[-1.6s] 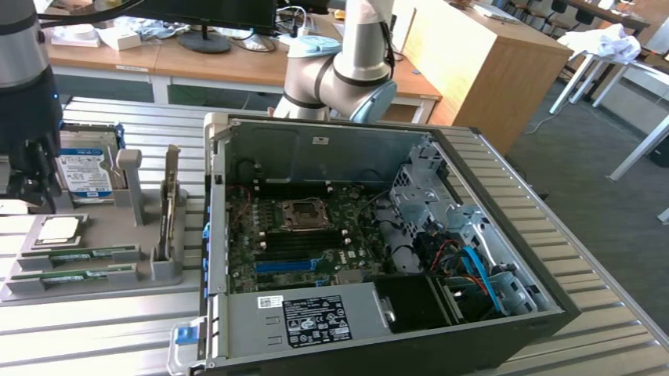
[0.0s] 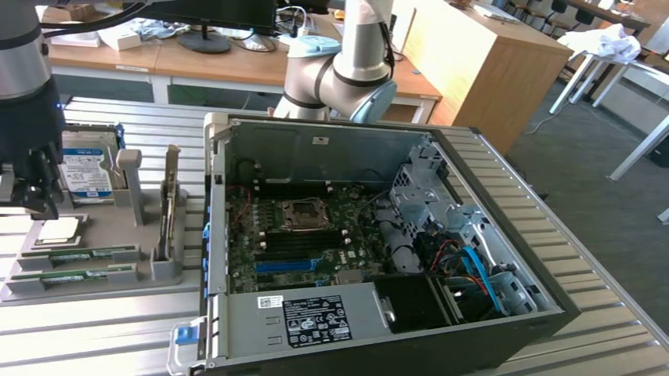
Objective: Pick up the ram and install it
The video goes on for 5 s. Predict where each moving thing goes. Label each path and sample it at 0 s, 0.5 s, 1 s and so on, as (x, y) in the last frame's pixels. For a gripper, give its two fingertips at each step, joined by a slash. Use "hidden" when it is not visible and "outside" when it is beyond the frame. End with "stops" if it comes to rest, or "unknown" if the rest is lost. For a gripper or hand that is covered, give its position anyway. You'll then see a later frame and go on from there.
gripper: (53, 202)/(48, 217) (54, 202)/(49, 217) (55, 204)/(50, 218) (56, 207)/(51, 222) (57, 211)/(52, 226) (57, 213)/(52, 228) (57, 213)/(52, 228) (56, 215)/(51, 230) (55, 219)/(50, 234) stops

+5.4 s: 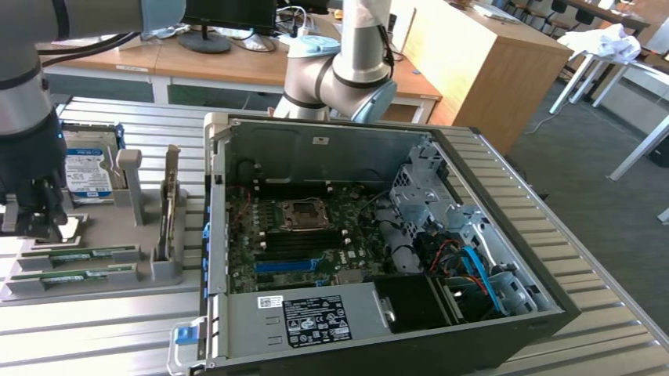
gripper: (57, 226)/(53, 241) (59, 231)/(55, 246) (62, 236)/(57, 251) (64, 240)/(59, 255) (65, 244)/(61, 259) (67, 247)/(63, 262) (68, 250)/(64, 265) stops

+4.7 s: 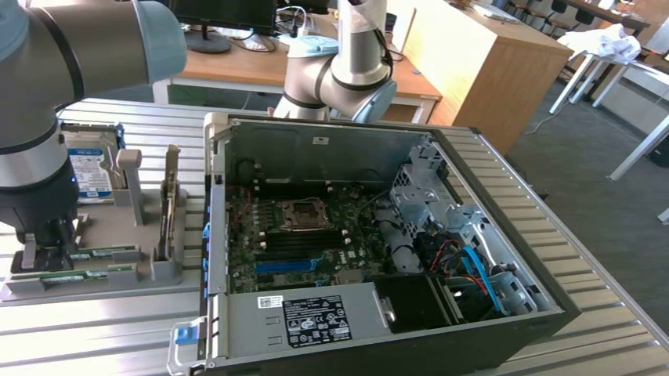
gripper: (68, 254)/(64, 268) (69, 256)/(65, 271) (71, 259)/(67, 274) (72, 262)/(68, 277) (73, 264)/(69, 279) (73, 265)/(69, 279) (79, 265)/(75, 279) (86, 264)/(82, 279) (92, 264)/(88, 278) stops

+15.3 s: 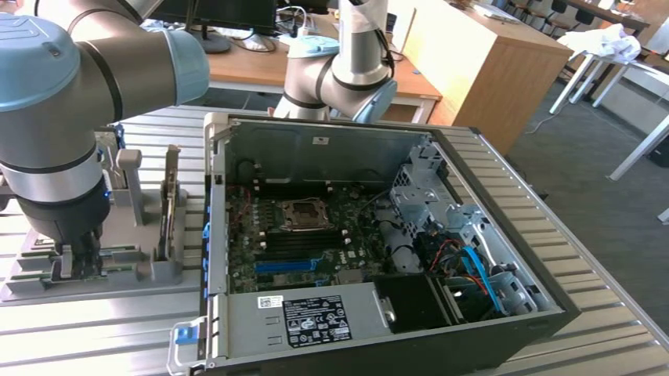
green RAM stick: (73, 277) (73, 277) (73, 277) (73, 277) (73, 276) (72, 274) (71, 270) (68, 265) (64, 259) (61, 252) (59, 247)
gripper: (93, 269)/(92, 272) (93, 269)/(92, 272) (92, 270)/(92, 271) (92, 270)/(92, 271) (93, 270)/(92, 271) (91, 267)/(91, 268) (90, 263)/(90, 264) (88, 257)/(87, 258) (85, 251)/(85, 251) (82, 243)/(82, 244) (79, 235)/(79, 236)

